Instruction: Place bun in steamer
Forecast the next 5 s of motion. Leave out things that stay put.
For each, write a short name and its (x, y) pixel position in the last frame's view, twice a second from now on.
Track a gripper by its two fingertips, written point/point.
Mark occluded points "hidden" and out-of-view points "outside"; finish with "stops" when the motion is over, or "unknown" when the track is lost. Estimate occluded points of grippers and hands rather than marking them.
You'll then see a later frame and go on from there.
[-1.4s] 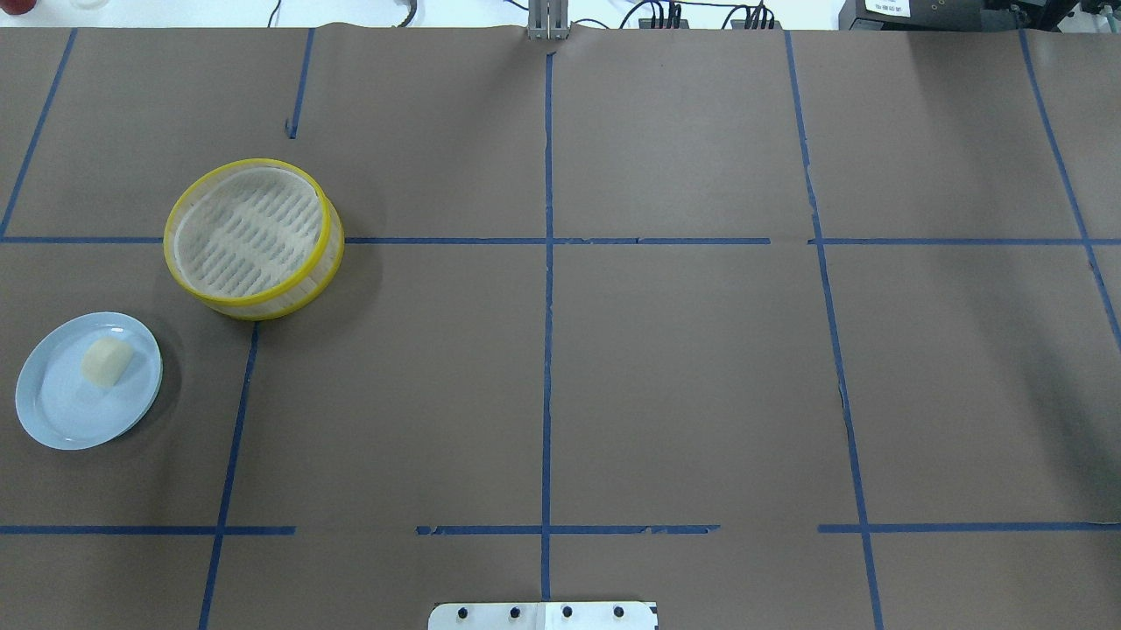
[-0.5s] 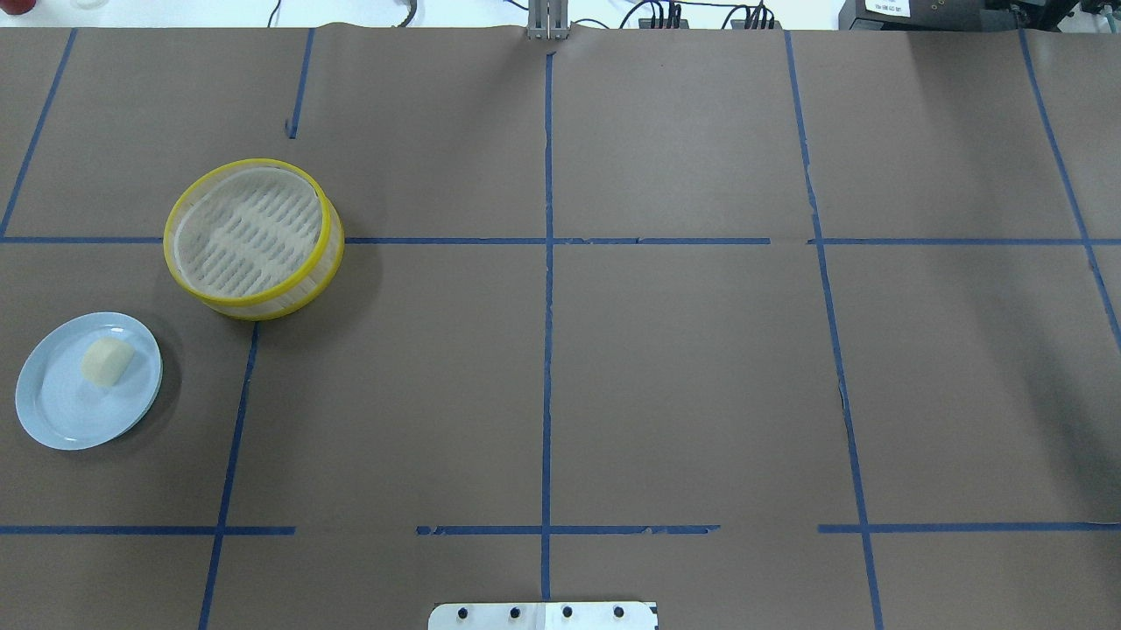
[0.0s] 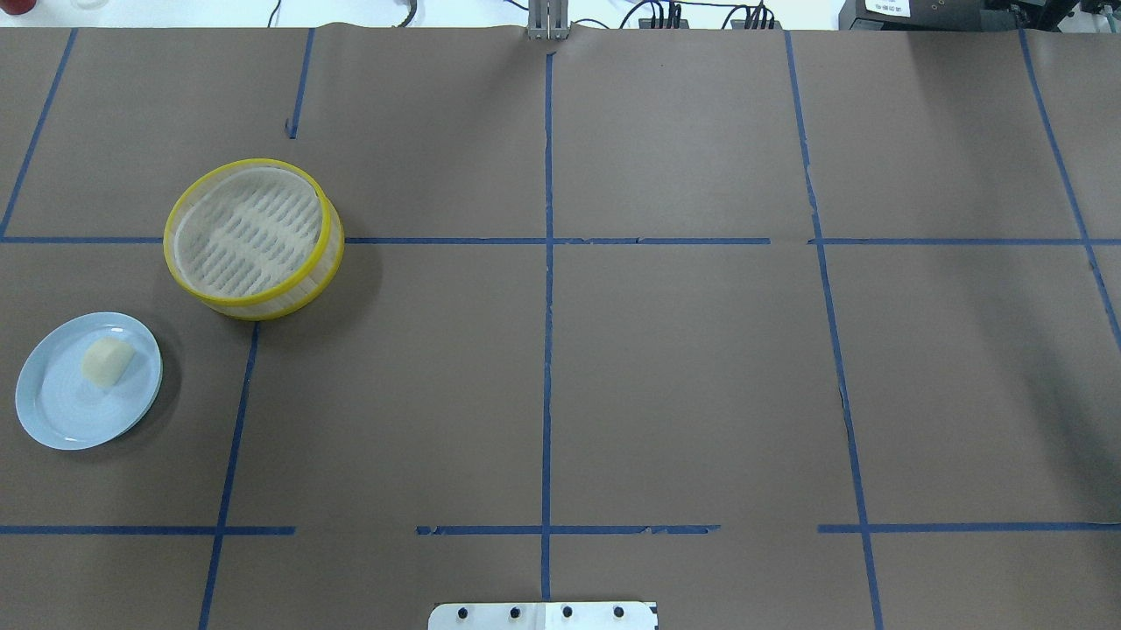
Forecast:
robot's left gripper: outside outside outside outside/(68, 339) (45, 345)/(111, 346) (65, 357)/(129, 360) (72, 359)/(134, 363) (86, 362)/(127, 365) (97, 364)/(118, 365) (100, 362)/(111, 363) (82, 370)/(92, 371)

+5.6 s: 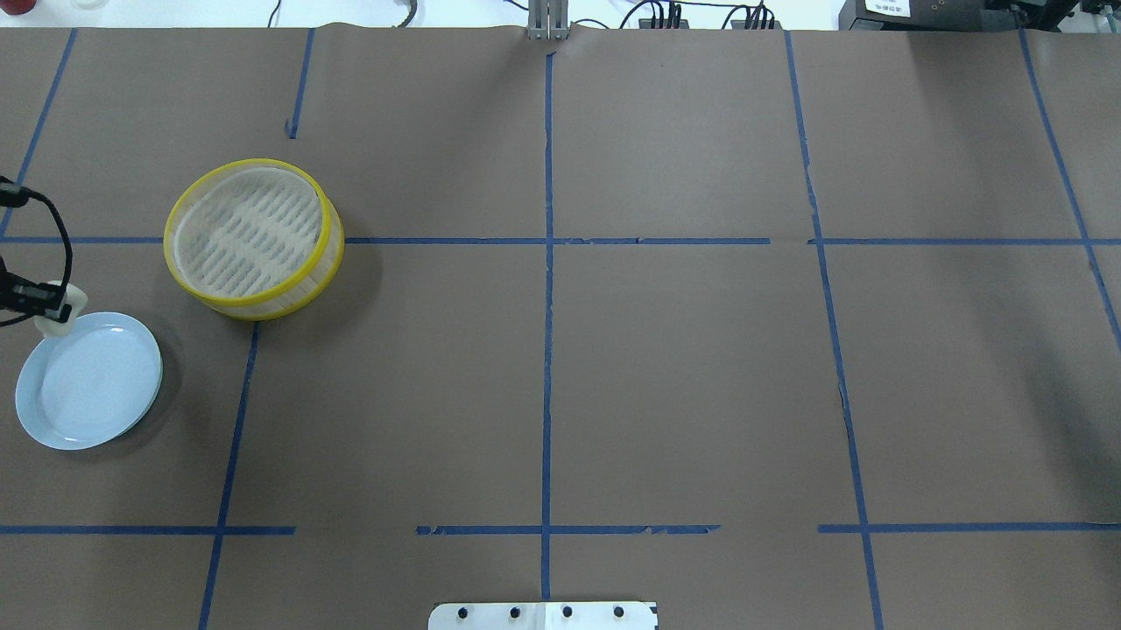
white bun: (60, 308) (120, 240) (170, 201) (239, 233) (244, 241) stops
robot's left gripper: (50, 300)/(61, 301) (88, 213)/(101, 215) (195, 212)/(207, 214) (234, 238)/(246, 240) (236, 242)/(248, 244) (227, 242)/(253, 246) (213, 233)/(267, 243) (176, 176)/(242, 186) (9, 119)/(82, 140) outside outside

